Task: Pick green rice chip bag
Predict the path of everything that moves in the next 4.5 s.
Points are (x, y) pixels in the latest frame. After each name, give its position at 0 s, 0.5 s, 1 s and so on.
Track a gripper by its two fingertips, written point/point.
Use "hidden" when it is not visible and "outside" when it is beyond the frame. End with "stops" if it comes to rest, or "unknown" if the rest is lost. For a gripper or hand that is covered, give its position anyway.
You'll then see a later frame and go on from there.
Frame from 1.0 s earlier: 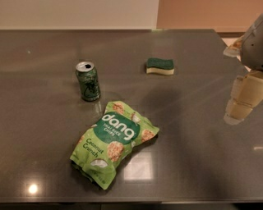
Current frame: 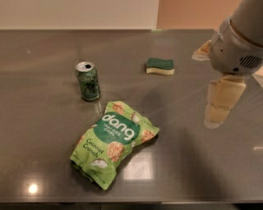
green rice chip bag: (112, 144) (112, 144) (112, 144) (111, 144) (111, 146) (110, 139) (114, 127) (119, 108) (119, 82) (118, 78)
robot gripper: (194, 58)/(211, 126) (160, 74)/(181, 141) (126, 90)/(151, 155) (110, 104)/(140, 159) (101, 116)/(128, 159) (106, 122)/(123, 145) (112, 112)/(123, 126) (116, 90)/(125, 103) (118, 62)/(125, 77) (117, 57)/(124, 71)

